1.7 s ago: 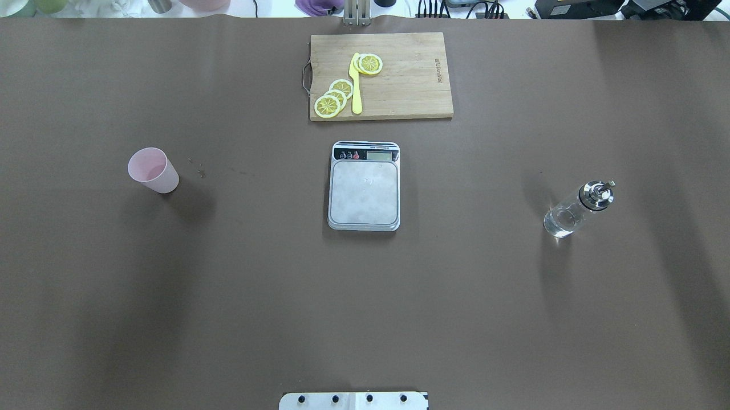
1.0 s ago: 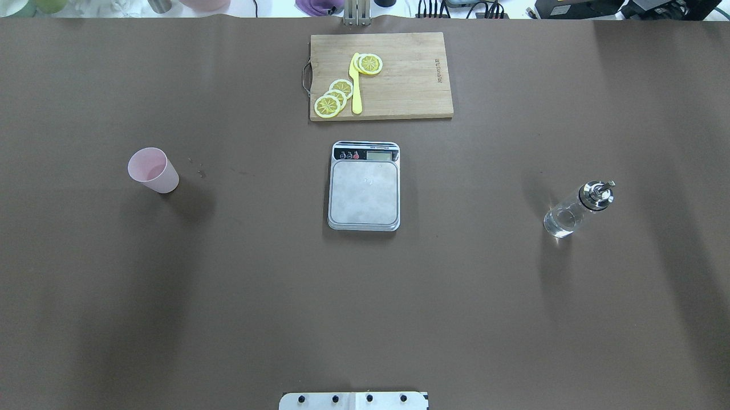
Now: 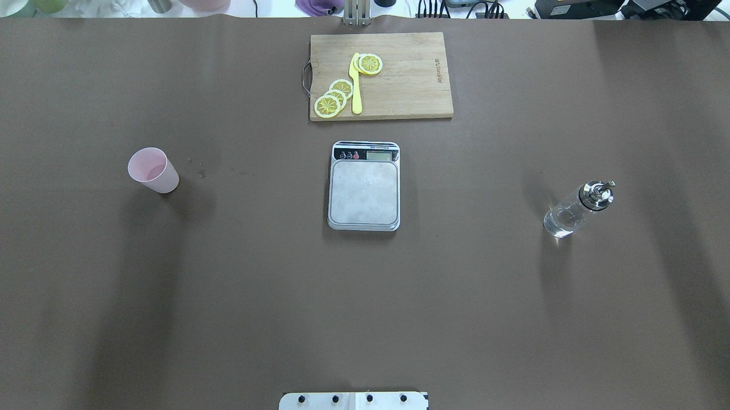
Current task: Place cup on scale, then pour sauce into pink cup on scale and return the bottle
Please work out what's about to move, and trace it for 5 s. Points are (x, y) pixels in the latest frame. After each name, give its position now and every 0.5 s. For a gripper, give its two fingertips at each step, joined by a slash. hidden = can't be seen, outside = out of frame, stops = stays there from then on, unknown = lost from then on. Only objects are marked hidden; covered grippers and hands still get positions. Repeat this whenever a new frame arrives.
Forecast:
pink plastic cup: (153, 170) (153, 170) (153, 170) (153, 170) (153, 170) (153, 170) (153, 170) (162, 167) (209, 156) (269, 146) (355, 169)
robot's left gripper: outside outside (21, 136)/(65, 136) (67, 141)/(110, 142) (98, 155)/(134, 157) (110, 156)/(139, 158) (121, 157)/(146, 159) (139, 162)/(144, 163) (187, 139)/(188, 139) (287, 154)/(288, 154) (334, 160)/(335, 160)

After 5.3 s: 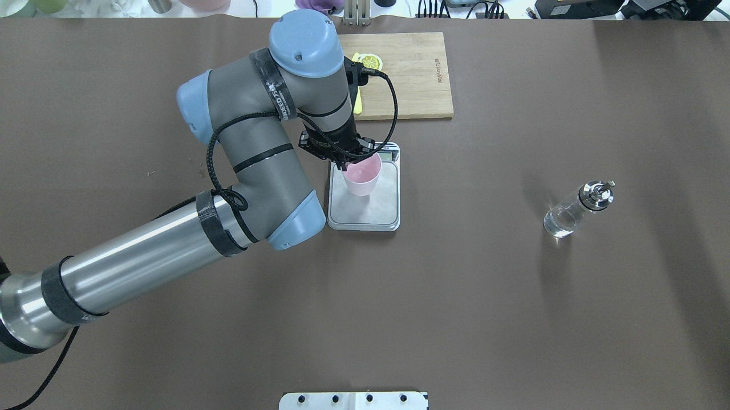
robot's left gripper: (344, 167)/(345, 167) (348, 171)/(349, 172) (331, 161)/(357, 165) (244, 133)/(290, 137) (160, 118)/(205, 123) (141, 117)/(187, 123) (133, 116)/(179, 122) (126, 117)/(172, 122) (120, 111)/(166, 117) stops
robot's right gripper: outside outside outside outside outside outside (726, 173)/outside (700, 212)/(706, 182) (653, 221)/(663, 192) (633, 222)/(648, 194) (594, 227)/(611, 203)

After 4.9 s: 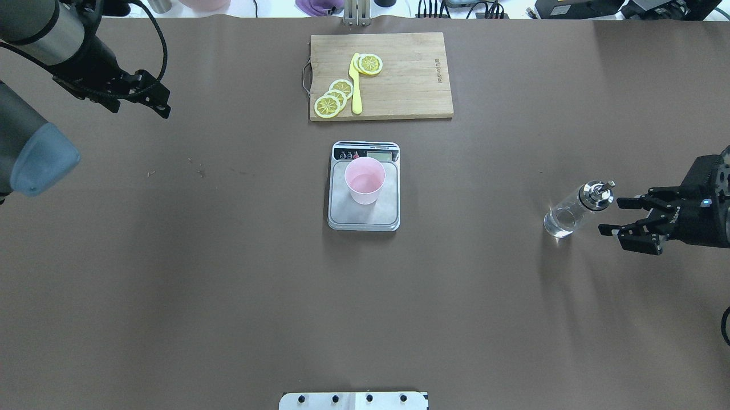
clear glass bottle with metal spout: (576, 210) (576, 210) (572, 209) (569, 208) (571, 203) (573, 197) (568, 192) (537, 174) (486, 174) (449, 191) (441, 196)
robot's left gripper: (119, 107)/(165, 113) (117, 105)/(164, 110) (118, 104)/(165, 109) (118, 104)/(165, 109) (118, 103)/(166, 108) (119, 104)/(167, 109) (121, 100)/(170, 105) (118, 100)/(166, 105) (102, 93)/(150, 103) (74, 93)/(119, 109) (3, 86)/(51, 102)
robot's right gripper: (601, 227)/(618, 202) (584, 217)/(604, 194) (564, 215)/(585, 194) (552, 216)/(572, 194) (550, 209)/(567, 191) (551, 206)/(567, 188) (545, 200)/(562, 181) (517, 185)/(536, 165) (467, 186)/(491, 164) (435, 208)/(459, 185) (439, 217)/(459, 192)

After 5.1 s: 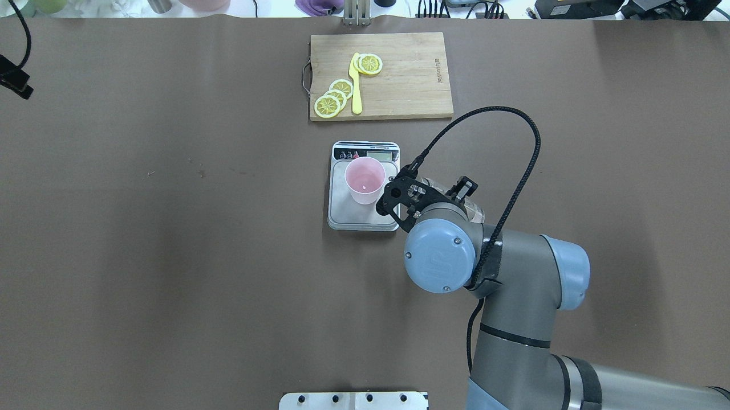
clear glass bottle with metal spout: (439, 197) (434, 192) (434, 185) (436, 182) (446, 177) (451, 171) (451, 167) (452, 164) (452, 161) stops
robot's left gripper: outside/(27, 95) outside outside outside outside stops
robot's right gripper: (436, 216)/(456, 191) (429, 208)/(446, 182) (432, 201)/(446, 174) (433, 199)/(446, 170) (450, 195)/(459, 165) (455, 189)/(461, 156) (457, 183)/(462, 150) (462, 178)/(465, 145) (463, 174)/(464, 140) stops

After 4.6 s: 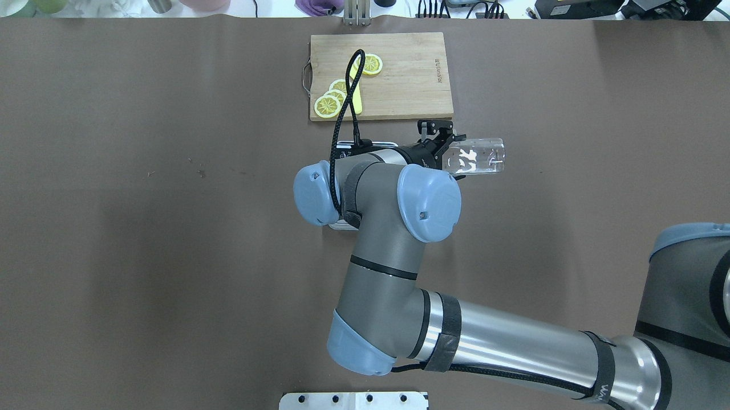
clear glass bottle with metal spout: (448, 158) (454, 157) (460, 156) (476, 157) (512, 154) (533, 154) (571, 151) (606, 155) (618, 161) (630, 167) (635, 171)
robot's right gripper: (461, 172)/(462, 138) (463, 172)/(463, 138) (462, 170)/(463, 136) (465, 176)/(473, 143) (503, 166)/(520, 134) (537, 163)/(562, 136) (548, 162)/(577, 144) (584, 163)/(611, 152) (606, 169)/(632, 159) (612, 174)/(636, 163) (612, 176)/(636, 166)

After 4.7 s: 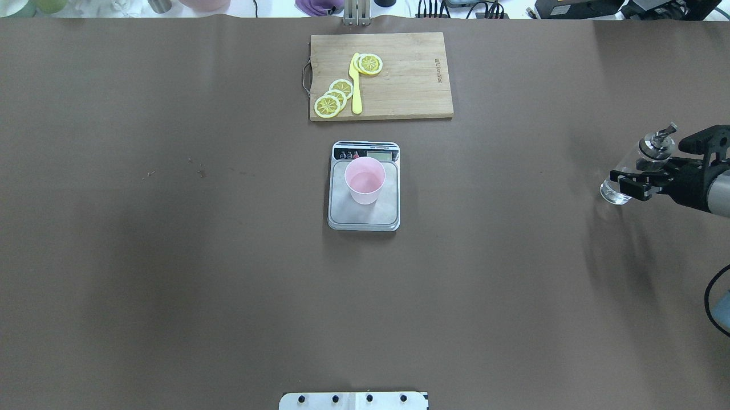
clear glass bottle with metal spout: (635, 170) (634, 172) (633, 174) (632, 176) (631, 181) stops
robot's right gripper: (612, 175)/(636, 165) (612, 176)/(636, 166) (613, 177)/(637, 167) (611, 178)/(636, 167) (610, 183)/(643, 168) (639, 204)/(672, 187) (698, 226)/(729, 211) outside outside outside outside

